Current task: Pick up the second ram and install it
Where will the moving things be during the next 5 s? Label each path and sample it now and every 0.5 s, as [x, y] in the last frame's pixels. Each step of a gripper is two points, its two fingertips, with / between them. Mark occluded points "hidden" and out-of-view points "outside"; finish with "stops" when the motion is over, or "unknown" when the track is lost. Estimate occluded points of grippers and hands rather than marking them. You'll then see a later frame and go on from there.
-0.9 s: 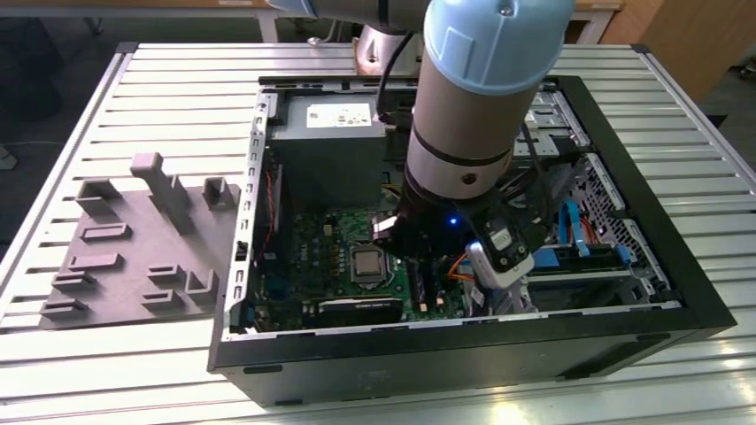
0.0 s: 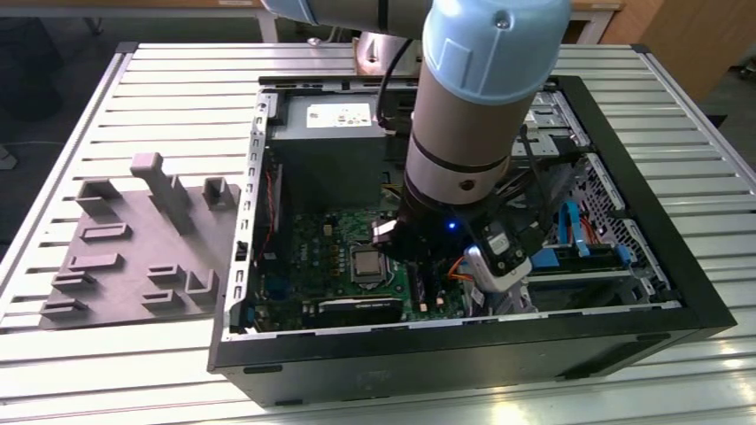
gripper: [422, 274]/[422, 274] [422, 275]/[421, 275] [422, 277]/[421, 277] [421, 277]/[421, 277] [421, 277]/[421, 277] [422, 274]/[422, 274] [424, 270]/[423, 270] [425, 267]/[424, 267] [424, 266]/[424, 266] [424, 262]/[423, 262] [422, 253]/[422, 253]

